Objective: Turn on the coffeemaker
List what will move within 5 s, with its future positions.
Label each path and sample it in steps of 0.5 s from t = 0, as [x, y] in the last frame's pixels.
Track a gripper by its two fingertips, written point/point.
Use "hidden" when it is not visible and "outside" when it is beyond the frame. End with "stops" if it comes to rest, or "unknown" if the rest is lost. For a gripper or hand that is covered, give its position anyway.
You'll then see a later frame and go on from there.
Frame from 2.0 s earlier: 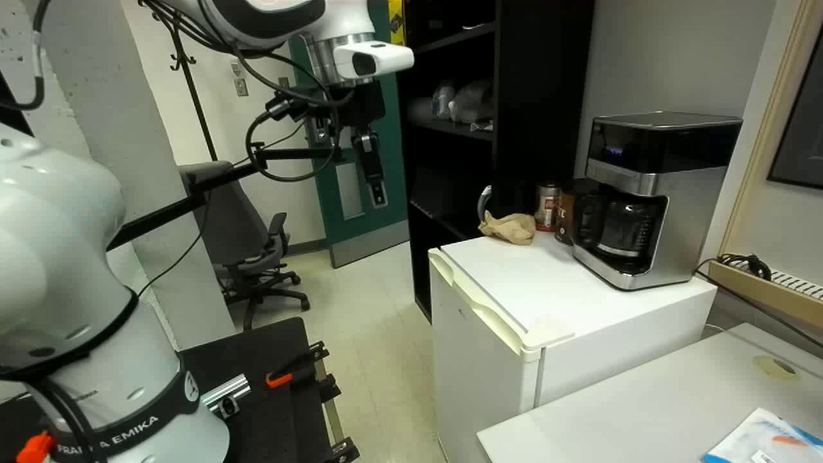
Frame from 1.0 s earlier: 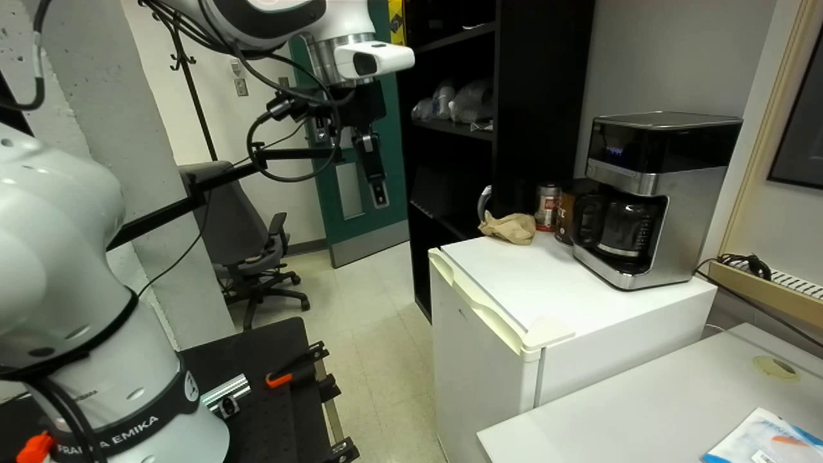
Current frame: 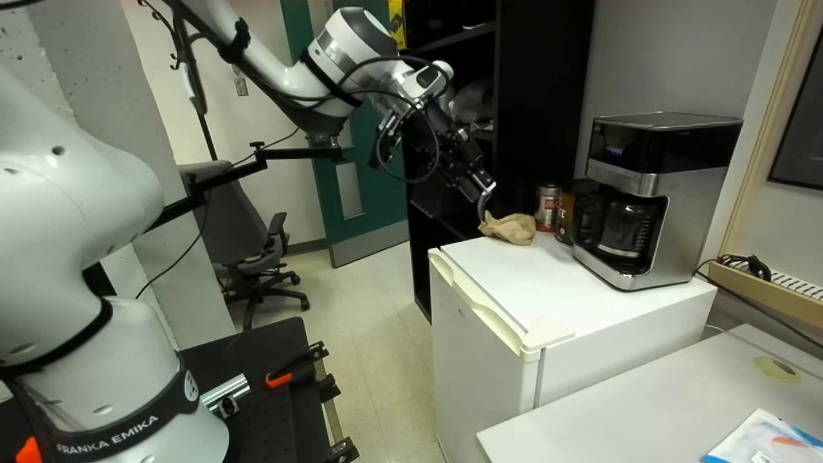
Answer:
gripper: [490, 190]/[476, 199] [523, 154]/[522, 155] [551, 171]/[551, 172] [557, 179]/[557, 180] [562, 176]/[562, 176] [564, 177]/[563, 177] [569, 175]/[569, 175] [568, 177]/[568, 177] [572, 172]/[572, 172] [583, 170]/[583, 171] [587, 170]/[587, 170]

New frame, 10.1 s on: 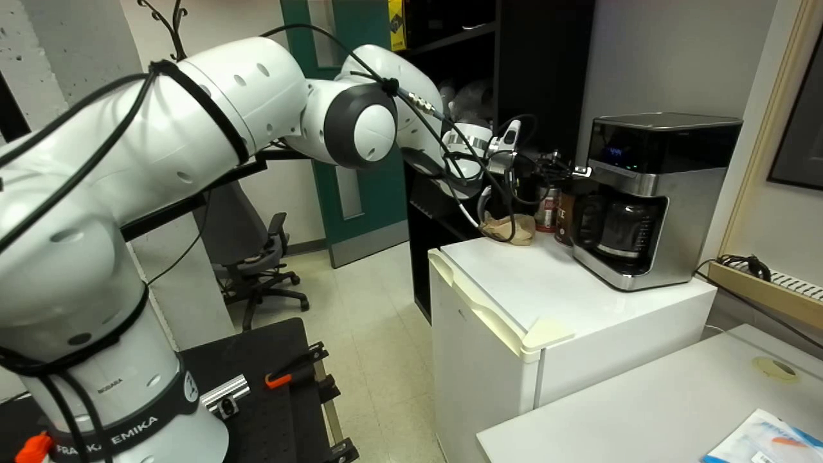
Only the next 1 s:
gripper: [589, 172]/[589, 173] [583, 173]/[582, 173] [571, 179]/[571, 179]

